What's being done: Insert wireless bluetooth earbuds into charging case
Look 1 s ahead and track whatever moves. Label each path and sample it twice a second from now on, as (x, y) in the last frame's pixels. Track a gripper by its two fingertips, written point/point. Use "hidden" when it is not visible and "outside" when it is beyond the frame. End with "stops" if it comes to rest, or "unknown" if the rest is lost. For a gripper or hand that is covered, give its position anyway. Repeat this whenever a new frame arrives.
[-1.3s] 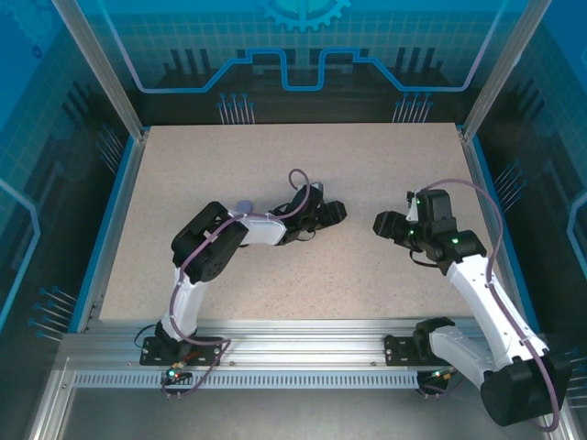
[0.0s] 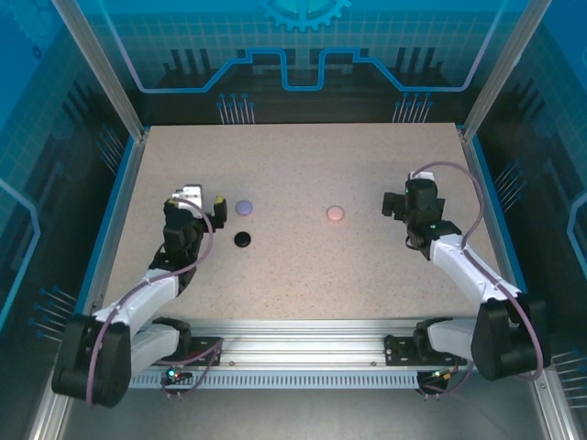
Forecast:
robot's left gripper: (179, 197)/(214, 197) (190, 209)/(221, 209) (189, 200)/(220, 201)
robot's right gripper: (398, 195)/(432, 202) (387, 211)/(419, 211) (387, 205)/(418, 205)

